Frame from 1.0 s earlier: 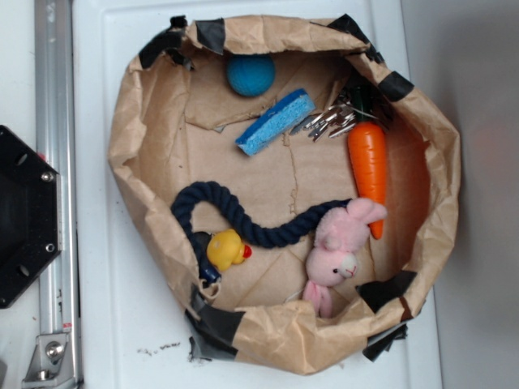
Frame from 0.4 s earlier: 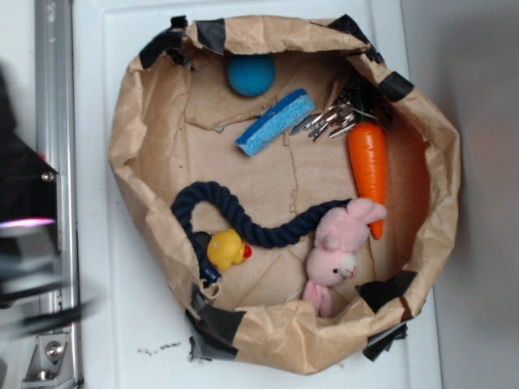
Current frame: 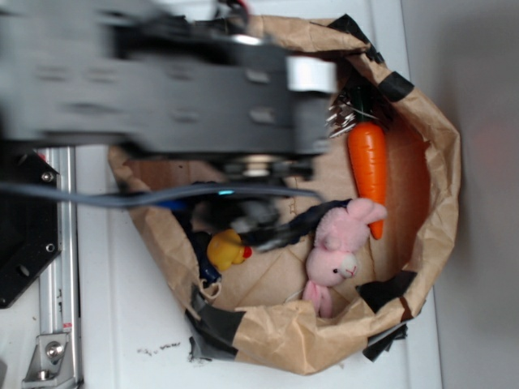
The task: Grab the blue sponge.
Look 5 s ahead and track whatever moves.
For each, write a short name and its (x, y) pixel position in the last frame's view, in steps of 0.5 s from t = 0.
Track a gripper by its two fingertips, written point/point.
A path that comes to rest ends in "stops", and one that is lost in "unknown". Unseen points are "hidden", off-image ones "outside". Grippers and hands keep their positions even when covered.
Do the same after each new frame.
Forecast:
blue sponge: hidden hidden (275, 122) (271, 117) (268, 118) (250, 142) (251, 150) (251, 151) (251, 152) (251, 152) (251, 147)
black robot gripper: (188, 122)/(203, 186) (291, 107)/(311, 163) (281, 89)/(303, 141) (284, 89)/(302, 131) (282, 94)/(297, 123) (252, 118)/(270, 148) (251, 113)/(274, 154) (232, 95)/(255, 149) (239, 105)/(258, 160) (250, 115)/(271, 166) (257, 116)/(277, 163)

